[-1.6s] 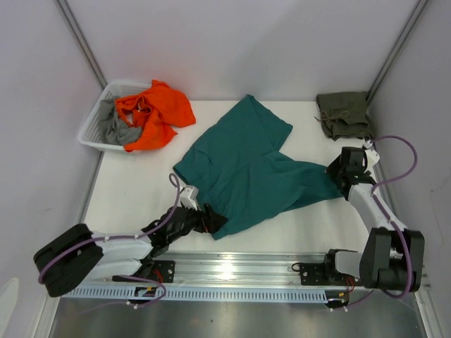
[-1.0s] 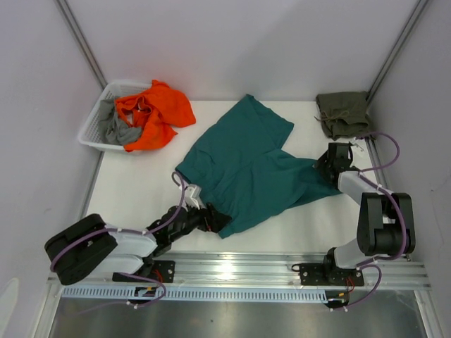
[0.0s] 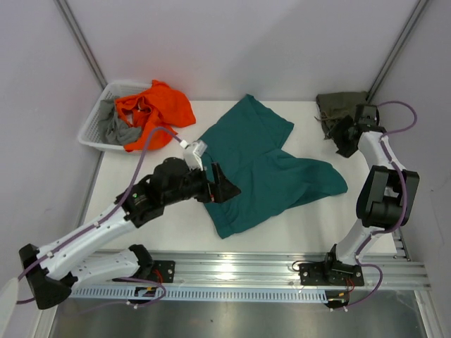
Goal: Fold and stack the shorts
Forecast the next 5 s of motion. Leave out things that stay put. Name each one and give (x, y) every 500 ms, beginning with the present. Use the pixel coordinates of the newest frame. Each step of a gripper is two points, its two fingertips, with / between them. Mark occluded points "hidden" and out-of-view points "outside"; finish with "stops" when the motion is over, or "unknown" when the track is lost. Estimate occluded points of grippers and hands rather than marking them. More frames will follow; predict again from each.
teal shorts: (251, 168) (251, 168) (251, 168) (251, 168) (251, 169) (252, 169) (254, 170) (250, 169) (244, 171) (249, 177) (253, 181)
robot's left gripper: (221, 189)/(239, 190) (214, 208)/(233, 213) (215, 212)/(233, 219) (210, 217)/(228, 229) (212, 221)/(229, 238) (220, 220)/(233, 236) (230, 229)/(230, 229) (202, 220)/(202, 220) (198, 219)/(198, 219) (207, 231)/(207, 231) (214, 239)/(224, 252)
robot's right gripper: (326, 139)/(337, 151) (328, 173)/(339, 187) (342, 183)/(351, 198) (335, 187)/(342, 198) (340, 192)/(340, 192) (344, 194)/(344, 194) (355, 192)/(355, 192) (333, 204)/(333, 204) (316, 222)/(316, 222) (338, 218)/(338, 219) (340, 210)/(356, 227)

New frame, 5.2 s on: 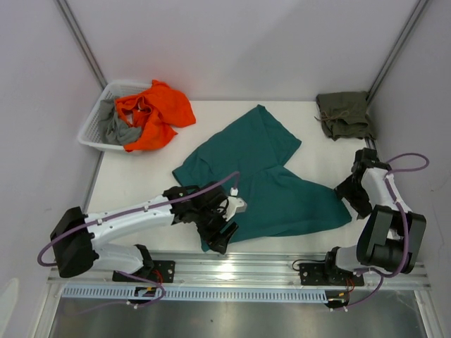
robot's left gripper: (215, 238)/(225, 252) (242, 202)/(254, 210) (261, 209)/(272, 217) (260, 233)/(270, 241) (261, 237)/(271, 245) (263, 236)/(273, 244) (260, 240)/(271, 247) stops
robot's right gripper: (342, 201)/(358, 218) (321, 161)/(335, 173) (299, 162)/(309, 172) (300, 175)/(309, 184) (298, 182)/(299, 183) (299, 181)/(303, 184) (285, 166)/(294, 173) (282, 174)/(292, 187) (285, 171)/(292, 185) (289, 172)/(293, 185) (300, 180)/(300, 181)

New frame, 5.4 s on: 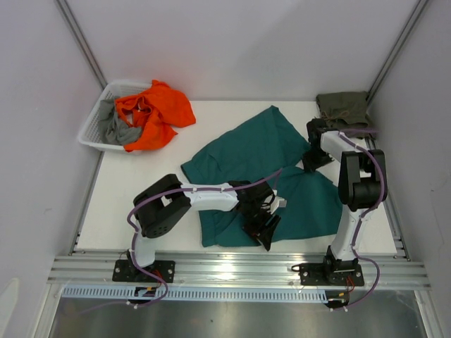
teal shorts: (262, 182) (263, 174) (264, 171) (264, 171) (264, 171) (264, 171) (264, 170) (264, 170) (264, 170) (268, 175) (278, 183)
robot's left gripper: (259, 244)/(269, 250) (260, 248)/(270, 254) (258, 239)/(270, 247) (226, 229)/(240, 240) (216, 233)/(229, 246) (211, 234)/(224, 247) (212, 238)/(224, 252) (219, 234)/(230, 249) (223, 232)/(229, 240) (230, 243)/(230, 243) (251, 256)/(251, 256)
robot's right gripper: (308, 171)/(308, 171) (296, 137)/(312, 145) (323, 134)/(340, 146) (337, 185)/(349, 202) (346, 191)/(353, 207) (354, 196)/(359, 206) (353, 197)/(353, 197) (352, 196)/(352, 196) (351, 195)/(351, 195) (361, 205)/(361, 205) (387, 192)/(387, 192)

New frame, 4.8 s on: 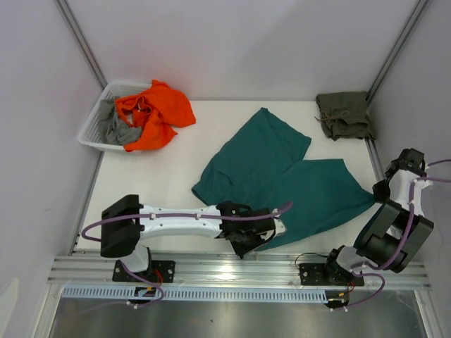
teal shorts: (277, 184) (279, 180) (280, 176) (275, 168) (264, 163) (256, 165) (253, 163) (250, 161) (247, 159) stops
robot's left gripper: (245, 254)/(245, 254) (252, 255)/(252, 255) (245, 239)/(245, 239) (237, 232)/(237, 232) (228, 219)/(228, 219) (223, 221)/(223, 221) (214, 213)/(214, 213) (211, 206)/(211, 206) (198, 202)/(207, 196) (189, 183)/(201, 176) (188, 207)/(201, 200)
robot's right gripper: (378, 201)/(378, 201) (385, 165)/(385, 165) (350, 122)/(350, 122) (316, 99)/(316, 99) (292, 85)/(292, 85) (270, 93)/(270, 93) (267, 95)/(267, 95) (262, 95)/(262, 95) (251, 91)/(258, 101) (251, 85)/(261, 96) (249, 101)/(262, 104)

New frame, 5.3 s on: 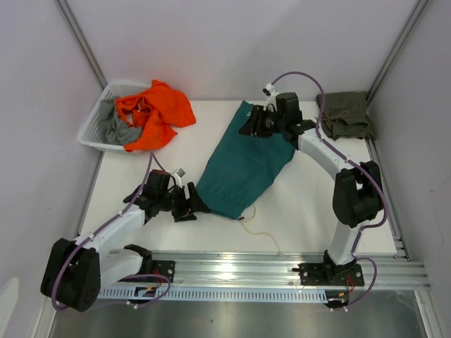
teal shorts: (245, 159) (247, 159) (250, 157) (253, 155) (254, 155) (259, 162) (259, 174) stops
robot's left gripper: (197, 217)/(210, 211) (208, 216)/(222, 208) (219, 207)/(232, 195) (221, 202)/(234, 188) (222, 198)/(231, 189) (211, 186)/(218, 182) (205, 170)/(213, 167) (191, 174)/(211, 167) (188, 166)/(206, 159) (175, 169)/(191, 161) (173, 168)/(187, 159)
robot's right gripper: (240, 132)/(246, 132) (232, 167)/(232, 167) (238, 180)/(238, 180) (238, 182)/(238, 182) (231, 186)/(231, 186) (227, 189)/(227, 189) (226, 187)/(226, 187) (229, 181)/(229, 181) (218, 158)/(224, 159) (204, 150)/(216, 150) (208, 138)/(217, 132)

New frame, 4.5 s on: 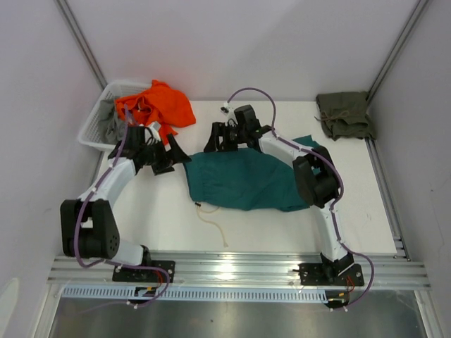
robot's left gripper: (174, 169)/(190, 160) (173, 168)/(187, 159) (171, 170)/(184, 159) (171, 170)/(184, 160) (171, 171)/(184, 161) (171, 172)/(184, 162) (172, 173)/(185, 163) (184, 175)/(197, 166) (192, 173)/(206, 165) (202, 172)/(215, 164) (210, 169)/(210, 169)
robot's right gripper: (205, 151)/(217, 150) (207, 138)/(216, 131) (197, 158)/(202, 150) (198, 157)/(205, 149) (203, 162)/(206, 158) (207, 153)/(207, 153) (212, 149)/(212, 149) (226, 152)/(226, 152) (231, 158)/(231, 158) stops

